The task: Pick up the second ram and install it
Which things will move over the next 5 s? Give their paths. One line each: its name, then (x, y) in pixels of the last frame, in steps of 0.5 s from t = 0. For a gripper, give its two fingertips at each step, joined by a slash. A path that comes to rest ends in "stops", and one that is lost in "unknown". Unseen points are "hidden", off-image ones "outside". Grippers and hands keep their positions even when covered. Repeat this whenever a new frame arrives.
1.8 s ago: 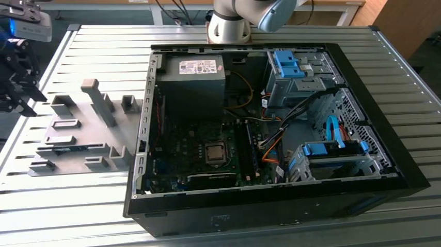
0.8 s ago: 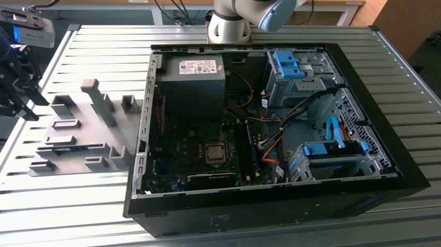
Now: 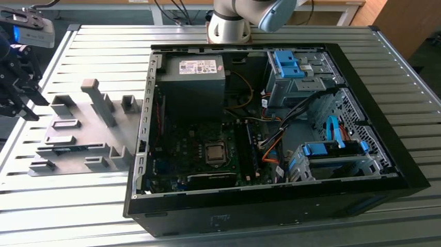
gripper: (44, 110)/(35, 124) (44, 110)/(36, 124) (45, 112)/(37, 127) (45, 114)/(38, 128) (46, 115)/(38, 129) (47, 118)/(40, 132) (49, 121)/(42, 135) (51, 124)/(45, 138) (53, 126)/(47, 140) stops

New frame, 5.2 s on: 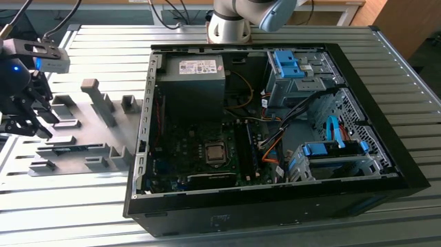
gripper: (54, 127)/(48, 141) (55, 128)/(49, 142) (57, 132)/(52, 142) (59, 135)/(55, 145) (61, 137)/(57, 147) (61, 136)/(57, 148) (61, 135)/(56, 149) (62, 136)/(57, 149) (64, 138)/(58, 151) (66, 140)/(61, 153) (67, 142)/(63, 155)

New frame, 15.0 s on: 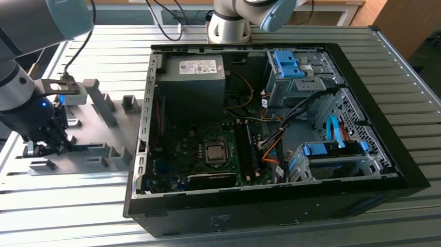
green RAM stick: (71, 148) (71, 148) (71, 148) (70, 148) (70, 148) (69, 148) (68, 147) (66, 146) (65, 144) stops
gripper: (68, 152)/(68, 154) (68, 152)/(68, 154) (68, 152)/(68, 154) (68, 152)/(68, 154) (68, 152)/(68, 154) (68, 152)/(67, 154) (67, 151)/(66, 153) (65, 150)/(65, 151) (64, 148)/(63, 150) (62, 147)/(62, 149) (61, 146)/(61, 148)

